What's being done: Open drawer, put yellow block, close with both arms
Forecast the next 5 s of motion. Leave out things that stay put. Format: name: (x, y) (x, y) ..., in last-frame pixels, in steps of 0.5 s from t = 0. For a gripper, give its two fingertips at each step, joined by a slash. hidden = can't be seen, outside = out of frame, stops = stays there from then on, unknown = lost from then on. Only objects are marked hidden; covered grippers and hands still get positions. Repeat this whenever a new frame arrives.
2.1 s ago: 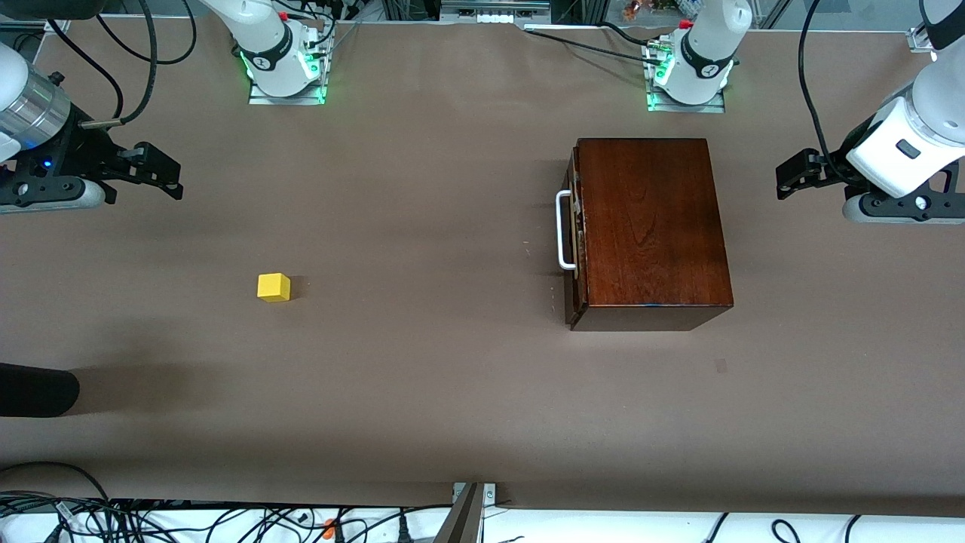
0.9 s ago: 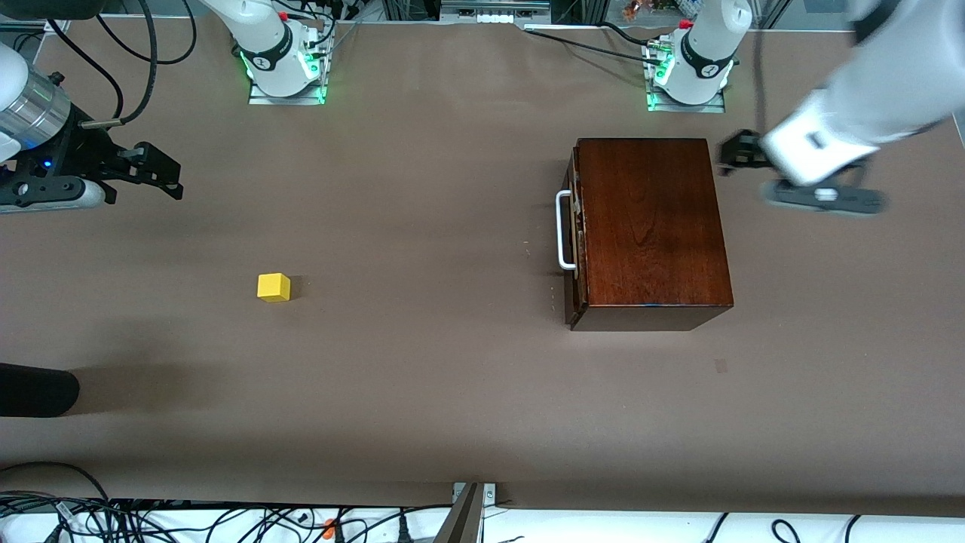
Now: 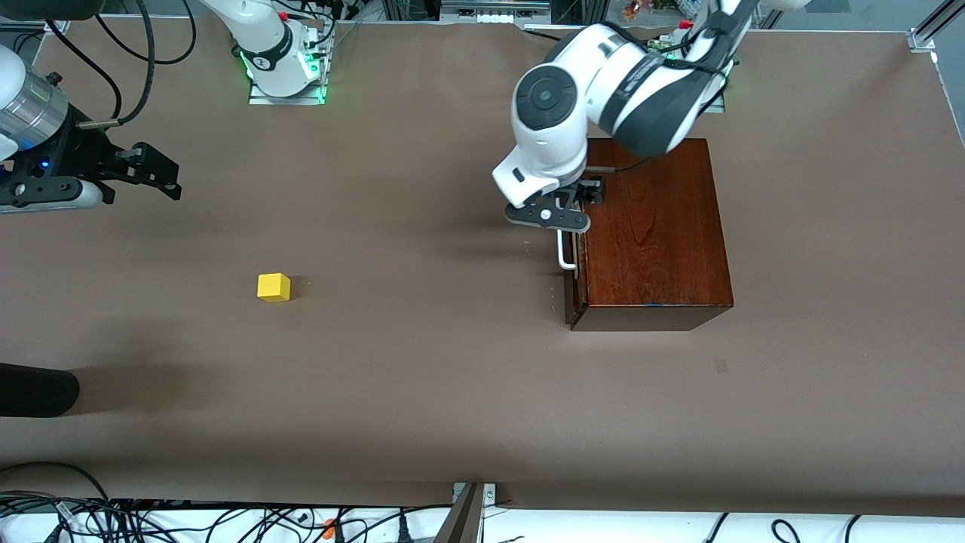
wooden drawer with white handle: (600, 232) (600, 232) (600, 232) (600, 232) (598, 232) (590, 232) (577, 232) (564, 232) (552, 232) stops
robot's left gripper: (536, 195)/(584, 202) (534, 209)/(578, 214) (531, 213)/(574, 216) (525, 217)/(566, 218) (520, 221)/(561, 223) (511, 222)/(552, 222) (492, 226)/(533, 225) (482, 227)/(524, 225) (468, 228)/(509, 227) (464, 227)/(506, 227) (468, 219)/(514, 218)
robot's right gripper: (115, 198)/(176, 195) (115, 198)/(176, 195) (107, 198)/(168, 196) (101, 200)/(161, 198) (111, 215)/(171, 213) (140, 231)/(196, 224) (191, 266)/(240, 259) (223, 294)/(266, 288) (239, 299)/(279, 293) (247, 289)/(284, 284) (254, 288)/(281, 284)

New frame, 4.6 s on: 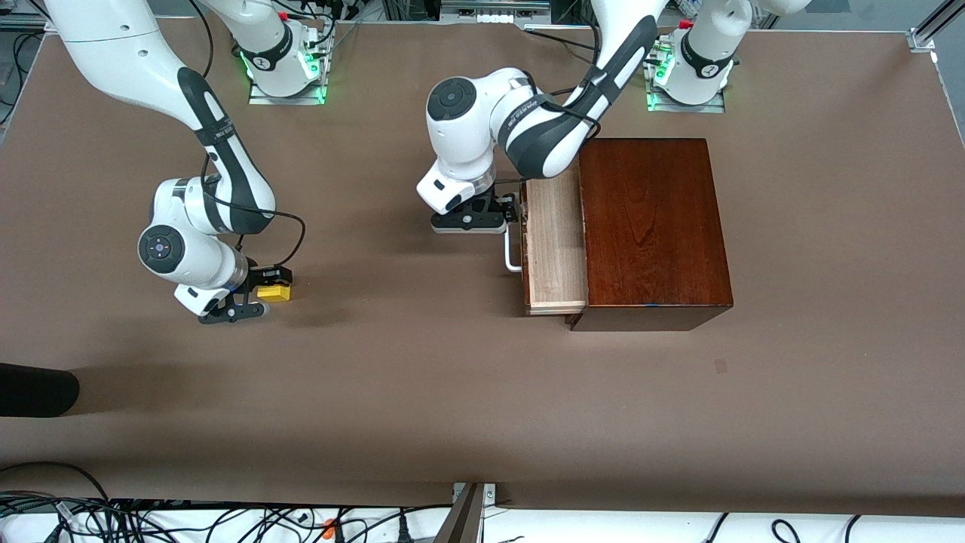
yellow block: (273, 287) (288, 283) (304, 280) (376, 254) (483, 211) (534, 200) (540, 208) stops
robot's left gripper: (460, 228)/(503, 228) (481, 216)/(529, 215) (581, 202)/(639, 202) (718, 199)/(781, 205) (806, 196)/(871, 201) (815, 188)/(879, 192) (809, 187)/(874, 192) stops
robot's right gripper: (249, 287)/(284, 283) (256, 288)/(279, 285) (268, 293)/(291, 282) (354, 263)/(372, 243) (487, 213)/(495, 188) (530, 214)/(535, 191) (535, 221)/(538, 198) (539, 219)/(541, 198) (539, 221)/(540, 200) (537, 230)/(538, 197) (532, 227)/(540, 187)

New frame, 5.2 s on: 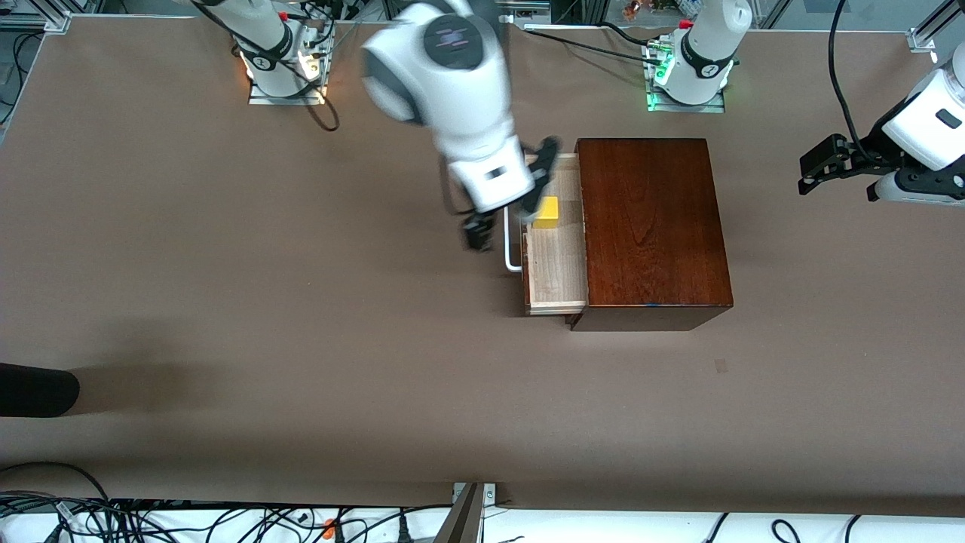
yellow block: (544, 211) (544, 211) (544, 211) (544, 211) (544, 211) (544, 211) (544, 211) (547, 211) (560, 211) (578, 211) hidden
wooden drawer with white handle: (549, 232) (549, 232) (549, 232) (549, 232) (549, 232) (549, 232) (549, 232) (551, 232) (564, 232) (582, 232) (594, 232)
robot's left gripper: (803, 188)/(867, 194) (763, 183)/(826, 194) (677, 157)/(735, 179) (559, 139)/(599, 175) (484, 175)/(492, 219) (482, 187)/(478, 229) (495, 190)/(490, 231) (507, 193)/(500, 233) (520, 193)/(512, 234) (543, 198)/(537, 240) (552, 202)/(547, 244)
robot's right gripper: (485, 249)/(504, 204) (290, 290)/(335, 246) (178, 262)/(235, 222) (134, 202)/(198, 180) (121, 179)/(181, 171) (111, 178)/(172, 171) (101, 178)/(163, 172) (91, 178)/(156, 173) (92, 183)/(156, 179) stops

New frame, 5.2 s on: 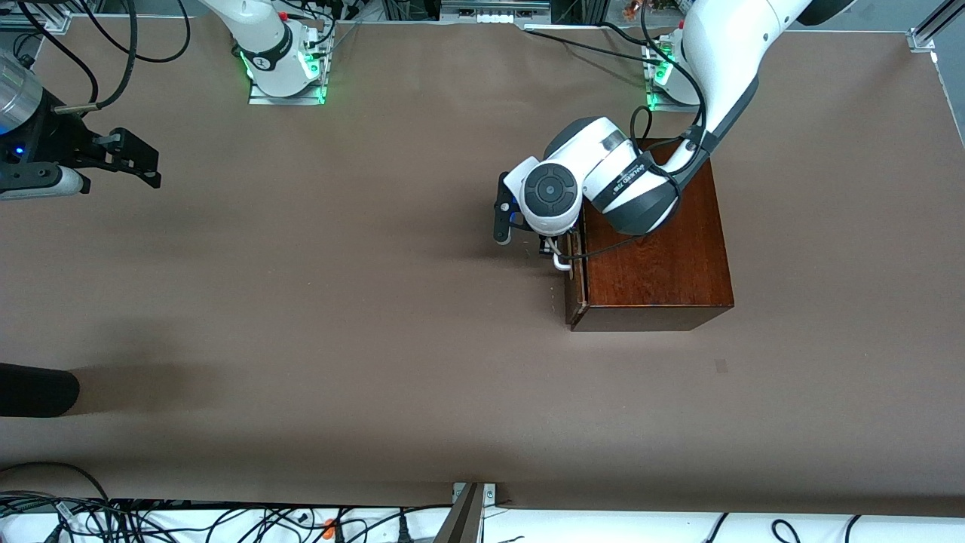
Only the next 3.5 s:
robot's left gripper: (553, 202)/(549, 244) (556, 202)/(552, 244) (560, 205)/(558, 248) (578, 166)/(595, 213) (670, 173)/(709, 220) (717, 170)/(770, 209) (792, 186)/(863, 208) (825, 179)/(896, 184)

